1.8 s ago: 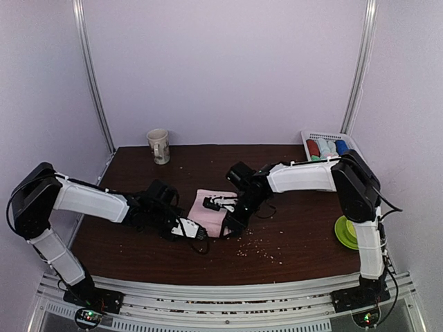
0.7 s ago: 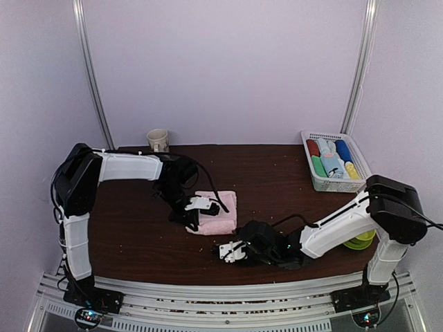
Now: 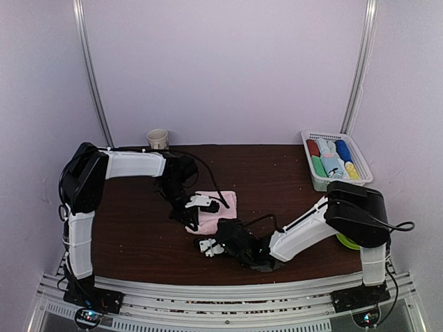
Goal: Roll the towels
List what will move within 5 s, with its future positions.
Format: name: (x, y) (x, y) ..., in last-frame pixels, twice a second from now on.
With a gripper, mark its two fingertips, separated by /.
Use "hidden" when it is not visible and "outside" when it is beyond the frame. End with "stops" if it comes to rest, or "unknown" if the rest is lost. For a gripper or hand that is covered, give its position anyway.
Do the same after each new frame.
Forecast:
robot's left gripper: (196, 230)/(196, 231) (196, 230)/(195, 231) (192, 225)/(189, 233) (172, 201)/(169, 219) (174, 211)/(171, 233) (179, 206)/(177, 236) (185, 217)/(181, 241) (189, 214)/(186, 235) (191, 222)/(190, 228) (194, 228)/(194, 229) (196, 231)/(195, 232)
robot's right gripper: (223, 235)/(222, 220) (223, 231)/(222, 219) (221, 231)/(220, 227) (219, 231)/(219, 227) (216, 232)/(216, 229) (216, 232)/(216, 229) (216, 234)/(216, 231) (215, 235)/(216, 232) (215, 236)/(216, 233) (222, 240)/(224, 231) (245, 236)/(249, 220)

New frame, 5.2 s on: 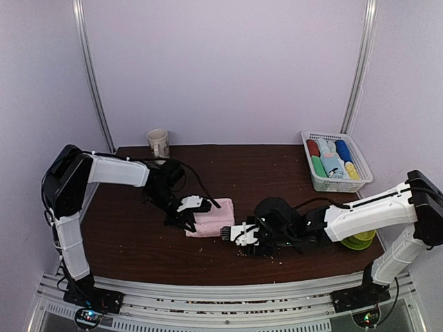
pink towel: (212, 219) (210, 218) (209, 218) (208, 218) (206, 217) (201, 220) (196, 222) (197, 224) (199, 226) (202, 227) (208, 228)
robot's left gripper: (195, 229)/(194, 230) (194, 228)/(193, 229) (193, 229)/(193, 230) (193, 229)/(192, 230) (188, 222)/(185, 231) (165, 207)/(163, 227) (163, 211)/(162, 235) (177, 218)/(174, 240) (183, 223)/(180, 241) (186, 225)/(185, 233) (193, 228)/(193, 230)
robot's right gripper: (240, 245)/(241, 226) (227, 242)/(227, 224) (221, 239)/(219, 223) (219, 228)/(218, 223) (216, 227)/(216, 223) (212, 227)/(212, 223) (205, 228)/(205, 225) (203, 233)/(204, 231) (204, 236)/(205, 234) (205, 237)/(206, 236) (209, 239)/(212, 233)

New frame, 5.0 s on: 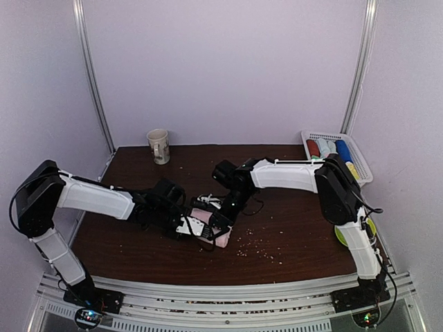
robot's right gripper: (210, 238)/(214, 232) (219, 221)/(227, 214) (218, 226)/(226, 221) (210, 223)/(221, 220) (211, 223)/(221, 220) (210, 222)/(220, 220) (211, 222)/(220, 222) (211, 219)/(219, 221) stops

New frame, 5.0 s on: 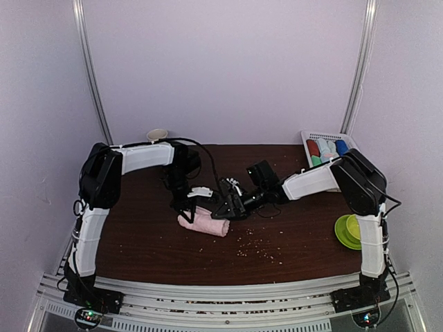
pink towel: (204, 221) (205, 220) (205, 219) (205, 218) (205, 218) (210, 215) (217, 211) (255, 193) (317, 162) (343, 153) (345, 160)
robot's left gripper: (192, 221)/(191, 222) (192, 219)/(192, 220) (192, 219)/(192, 220) (193, 218)/(193, 219) (194, 218)/(193, 219) (194, 218)/(193, 219) (197, 197)/(194, 212) (158, 184)/(158, 206) (159, 208)/(157, 228) (160, 210)/(157, 230) (160, 212)/(157, 231)
robot's right gripper: (212, 217)/(220, 219) (210, 220)/(221, 221) (223, 213)/(239, 211) (229, 206)/(242, 210) (211, 211)/(224, 216) (212, 218)/(217, 220) (219, 218)/(220, 218) (271, 164)/(271, 165) (335, 144)/(335, 146) (354, 165)/(354, 167) (351, 165)/(351, 166)

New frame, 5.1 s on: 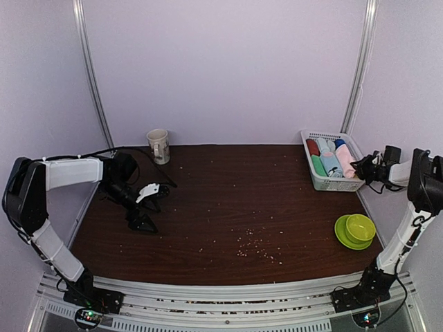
robot's right gripper: (351, 164)/(351, 166) (353, 163)/(356, 169) (356, 167)/(357, 169) (349, 166)/(353, 169) (352, 150)/(359, 155) (333, 134)/(341, 139) (331, 149)/(339, 154) (341, 150)/(348, 156) (337, 143)/(348, 149) (333, 142)/(341, 143) (338, 148)/(347, 148)

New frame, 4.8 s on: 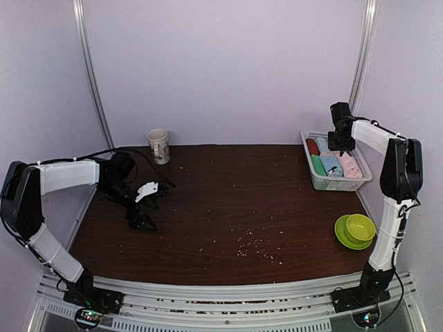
robot's left gripper: (158, 208)/(157, 229) (159, 209)/(157, 230) (158, 209)/(157, 230) (158, 209)/(157, 230) (158, 209)/(157, 230) (158, 209)/(157, 230) (158, 209)/(157, 230) (158, 209)/(157, 230) (158, 209)/(156, 230) (154, 195)/(155, 216) (93, 150)/(112, 173)
robot's right gripper: (336, 146)/(345, 146) (339, 150)/(346, 151) (341, 157)/(349, 157) (342, 162)/(354, 162) (343, 164)/(357, 163) (349, 165)/(355, 164) (348, 161)/(353, 161) (342, 164)/(350, 163) (338, 161)/(355, 160) (342, 141)/(365, 140) (325, 127)/(349, 135)

